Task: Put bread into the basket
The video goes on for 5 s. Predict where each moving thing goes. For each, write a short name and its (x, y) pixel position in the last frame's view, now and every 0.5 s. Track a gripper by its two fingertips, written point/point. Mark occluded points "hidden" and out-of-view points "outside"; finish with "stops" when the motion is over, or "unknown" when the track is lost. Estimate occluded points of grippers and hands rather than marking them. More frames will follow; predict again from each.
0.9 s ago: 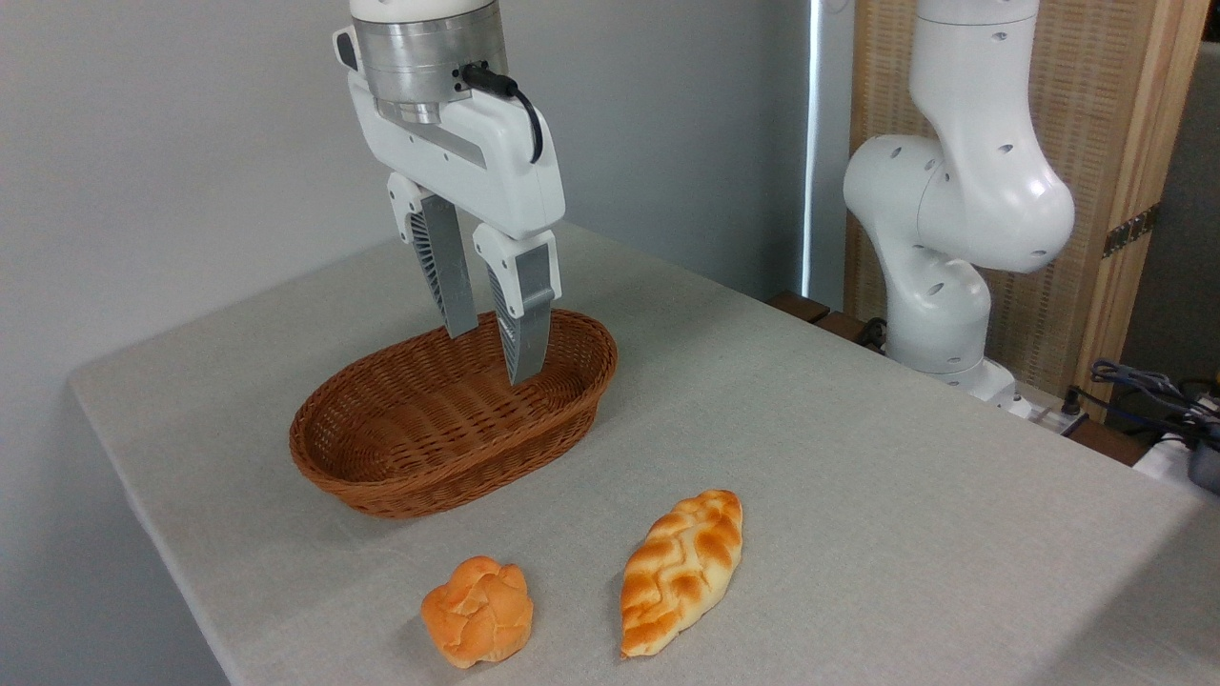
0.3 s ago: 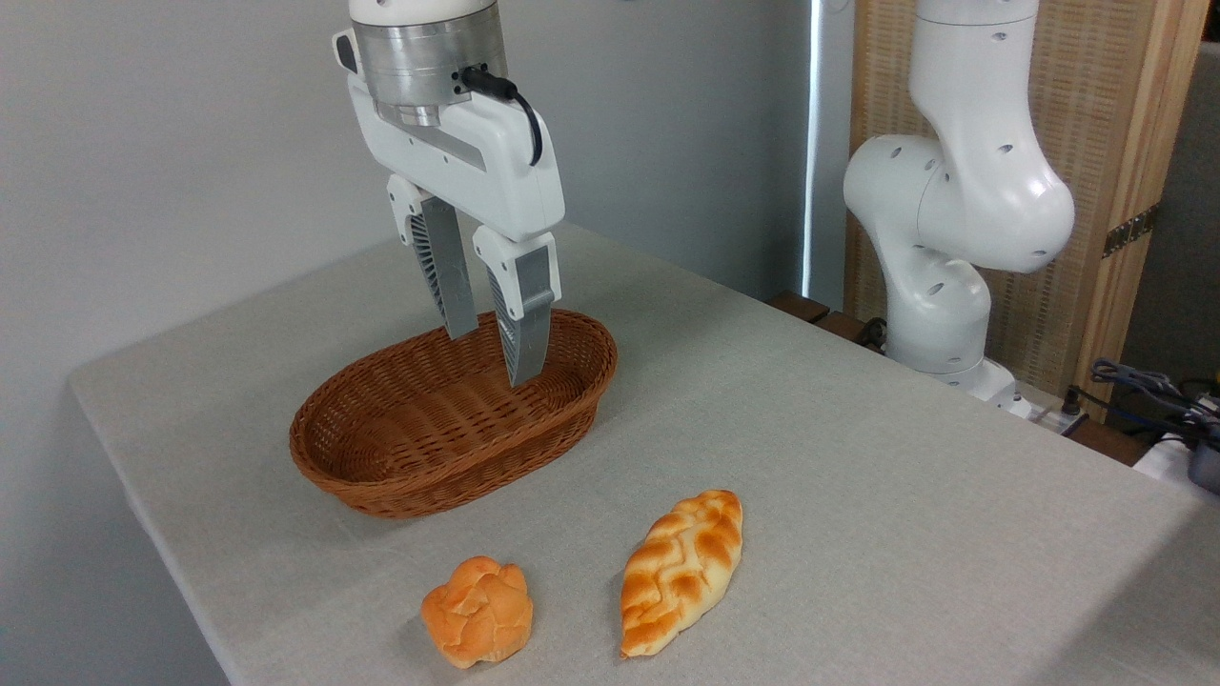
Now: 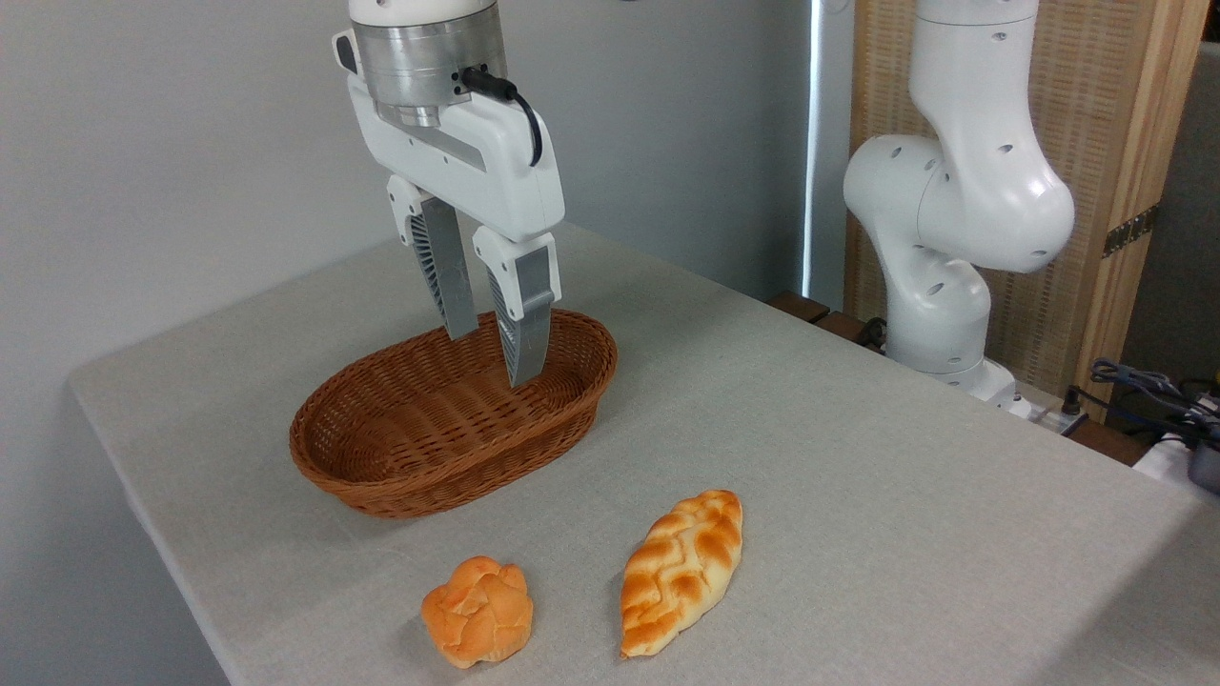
long braided bread loaf: (682, 570) (682, 570) (682, 570) (682, 570) (682, 570) (679, 565) (675, 560) (651, 539) (628, 518) (546, 453) (414, 396)
white gripper with grey fingers: (461, 335)/(522, 383) (467, 339)/(526, 387) (522, 347)/(591, 393) (600, 478)/(682, 530) (640, 499)/(717, 556) (651, 515)/(721, 567) (661, 532)/(724, 577) (645, 511)/(697, 548) (628, 491)/(669, 519) (553, 427)/(586, 450) (424, 378)/(449, 397)

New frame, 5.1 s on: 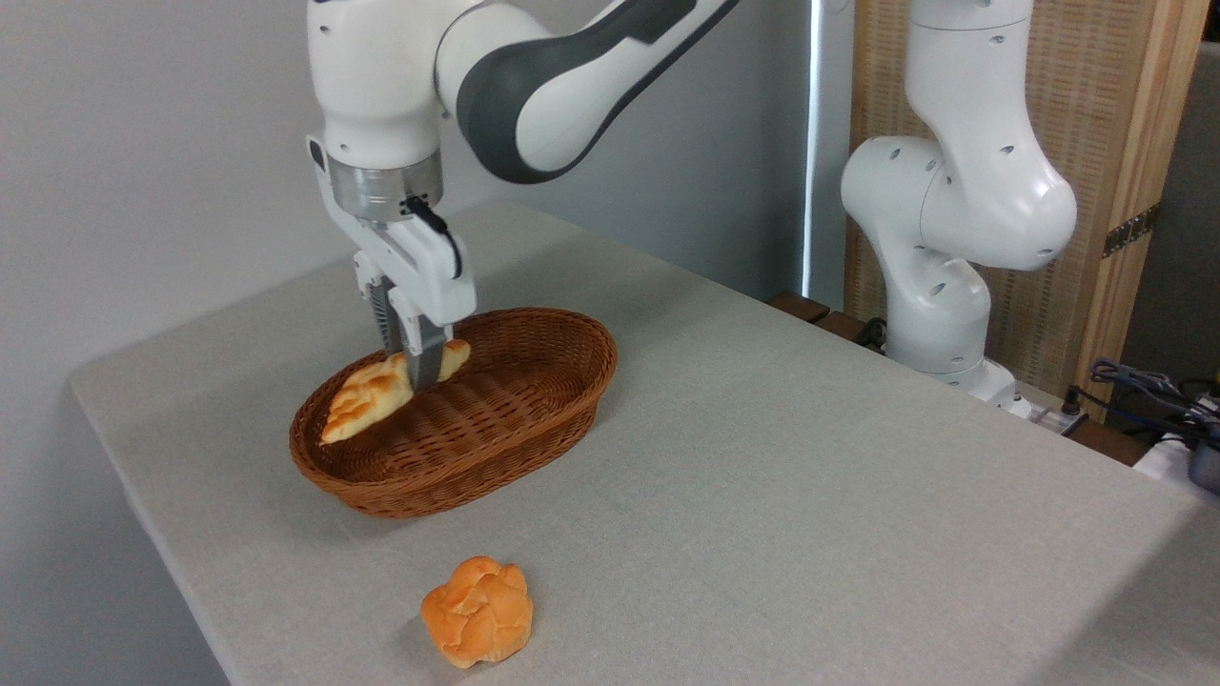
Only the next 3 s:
long braided bread loaf: (389, 389) (389, 394) (414, 427) (429, 438) stops
white gripper with grey fingers: (400, 372)/(423, 391) (400, 377)/(423, 398) (398, 362)/(437, 410) (391, 347)/(438, 398) (465, 335)/(528, 383) stops

